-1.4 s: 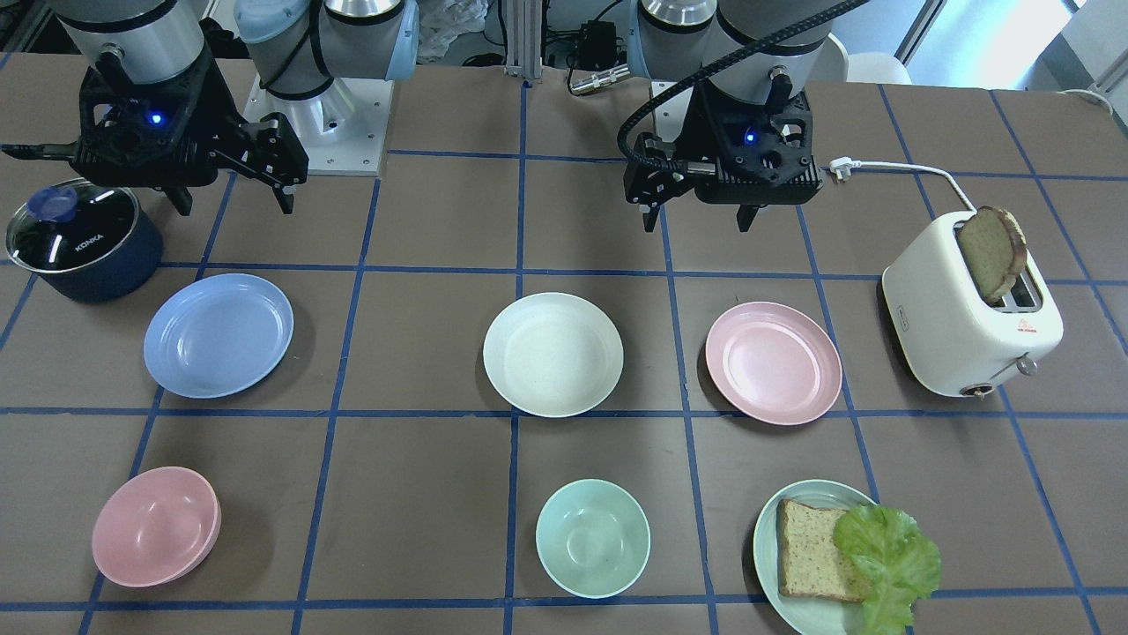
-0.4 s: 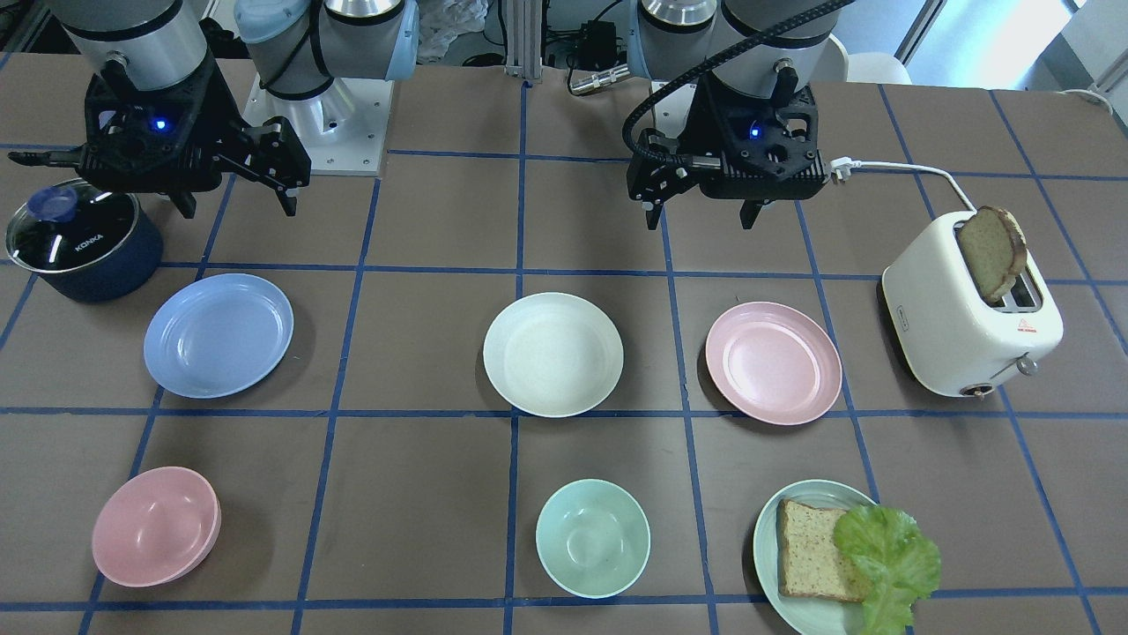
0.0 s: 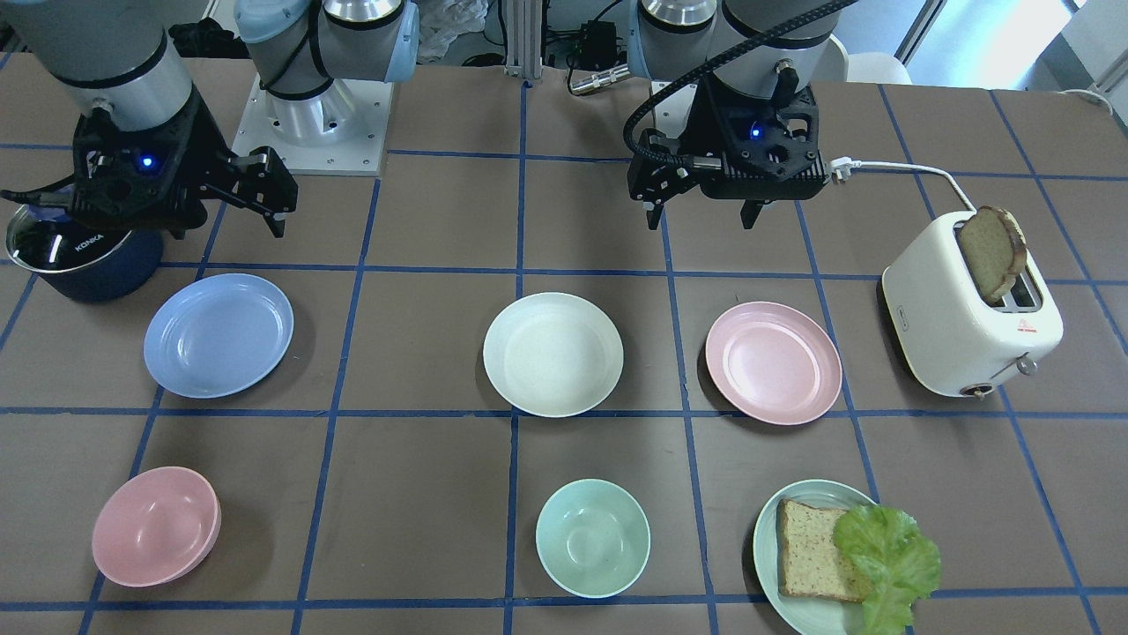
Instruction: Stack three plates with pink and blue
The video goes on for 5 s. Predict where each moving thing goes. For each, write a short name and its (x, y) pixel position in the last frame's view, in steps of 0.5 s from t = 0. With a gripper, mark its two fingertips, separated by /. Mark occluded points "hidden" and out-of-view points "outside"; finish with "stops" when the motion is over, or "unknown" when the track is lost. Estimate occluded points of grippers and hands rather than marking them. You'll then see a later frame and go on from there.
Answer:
robot's right gripper: (275, 233)/(185, 234) (182, 296)/(103, 295) (156, 324)/(86, 327) (156, 325)/(87, 336) (162, 327)/(95, 336) (162, 325)/(99, 332) (167, 332)/(105, 331) (178, 337)/(117, 334) (177, 338)/(125, 335) (159, 339)/(148, 338) (157, 338)/(151, 338)

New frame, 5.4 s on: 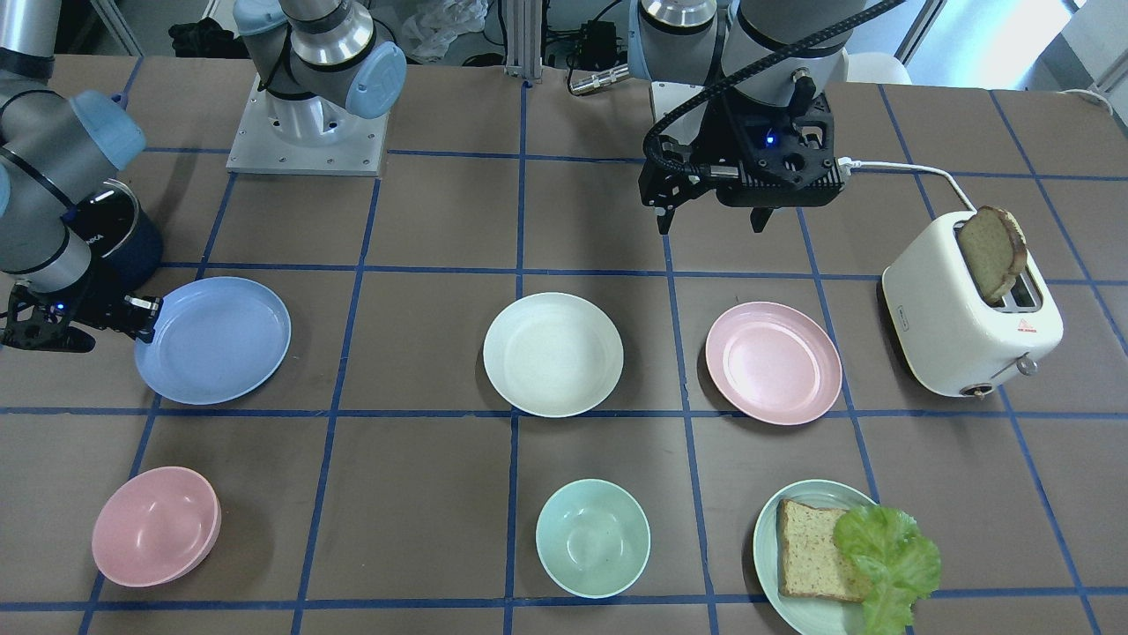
pink plate: (774, 362) (774, 362) (774, 362) (773, 360) (773, 358) (772, 356) (756, 358) (703, 354) (644, 348) (584, 343) (568, 345)
robot's left gripper: (752, 225)/(667, 227) (743, 244)/(662, 246) (749, 312)/(682, 313) (737, 331)/(680, 332) (715, 340)/(695, 340) (709, 349)/(701, 349) (696, 347)/(693, 347) (614, 343)/(611, 342) (533, 328)/(530, 327) (509, 322)/(506, 321) (508, 329)/(505, 329)

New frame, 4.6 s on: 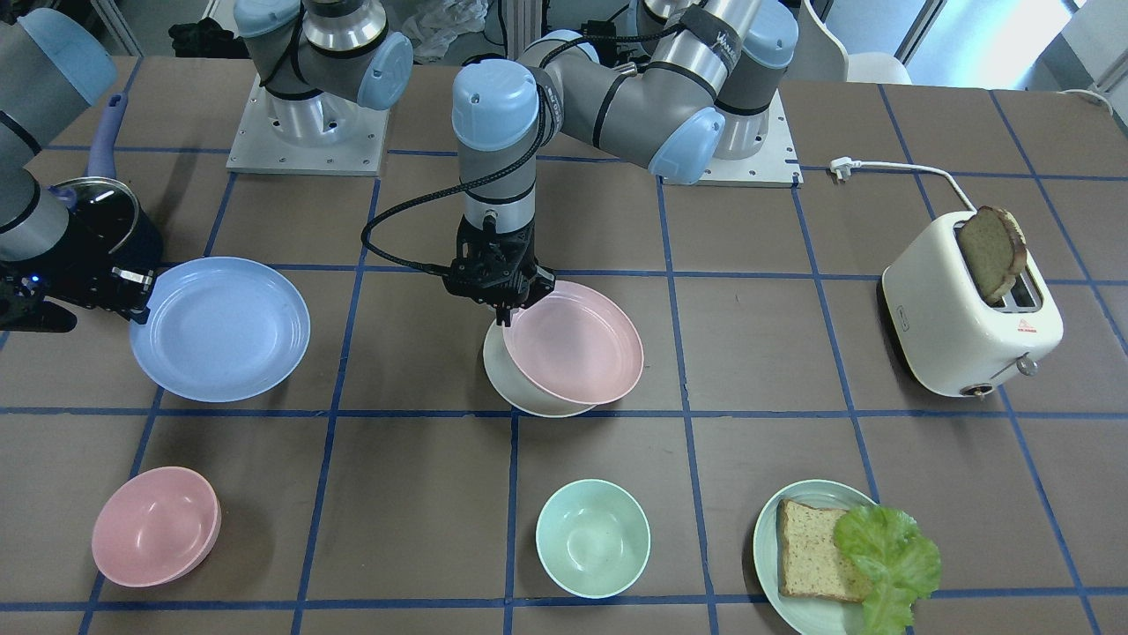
blue plate: (220, 328) (222, 328) (224, 328) (225, 328) (280, 326) (358, 331) (454, 342) (547, 353) stops
robot's left gripper: (507, 323)/(504, 322) (507, 331)/(505, 331) (498, 337)/(495, 336) (510, 333)/(471, 328) (570, 325)/(501, 319) (668, 296)/(590, 292) (698, 265)/(617, 262) (725, 266)/(644, 267) (731, 264)/(649, 266) (734, 256)/(652, 257) (735, 249)/(653, 251)
robot's right gripper: (145, 317)/(141, 317) (151, 316)/(148, 316) (152, 316)/(148, 316) (152, 316)/(148, 316) (185, 312)/(181, 312) (312, 309)/(309, 309) (446, 322)/(443, 322) (475, 342)/(471, 342) (486, 338)/(483, 339) (496, 339)/(468, 341) (479, 344)/(415, 350)

